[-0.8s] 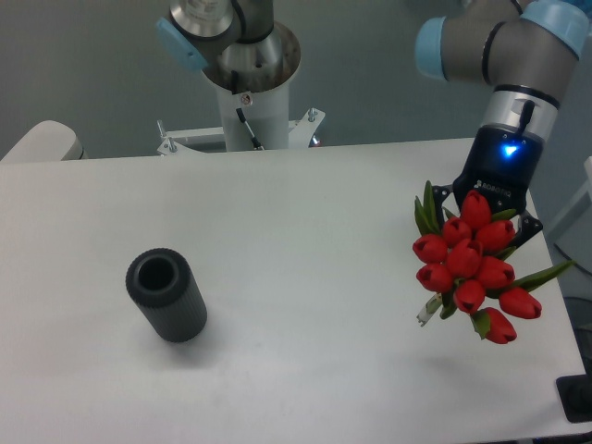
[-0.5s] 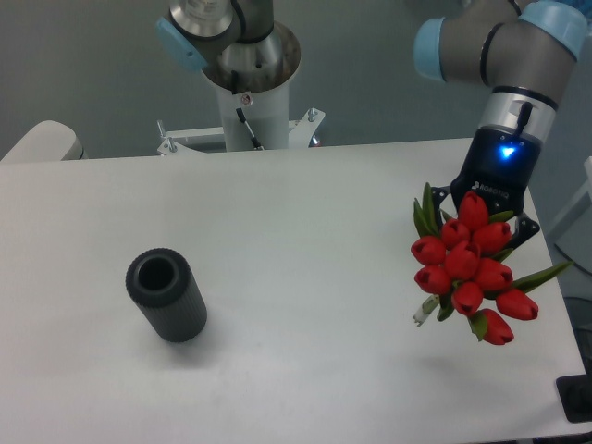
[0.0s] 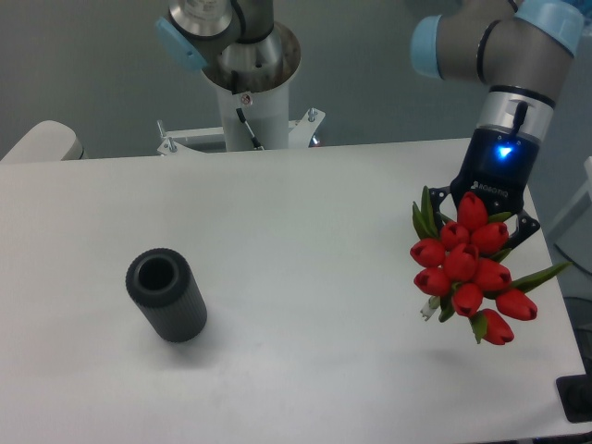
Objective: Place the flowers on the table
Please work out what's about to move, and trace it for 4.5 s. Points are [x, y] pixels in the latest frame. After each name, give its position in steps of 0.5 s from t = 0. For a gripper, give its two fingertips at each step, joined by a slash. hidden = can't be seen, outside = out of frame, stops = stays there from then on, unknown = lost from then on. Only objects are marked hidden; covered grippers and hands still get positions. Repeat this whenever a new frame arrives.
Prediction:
red tulip bouquet: [469, 269] [454, 282] [414, 296] [386, 294] [374, 287] [371, 290] [371, 301] [371, 308] stops
gripper: [466, 284]/[445, 276] [466, 282]/[446, 277] [438, 291]/[421, 285] [412, 286]/[399, 278] [397, 264]/[385, 258] [387, 275]/[375, 270] [392, 281]/[369, 272] [430, 302]/[383, 282] [478, 301]/[423, 276] [514, 285]/[462, 252]

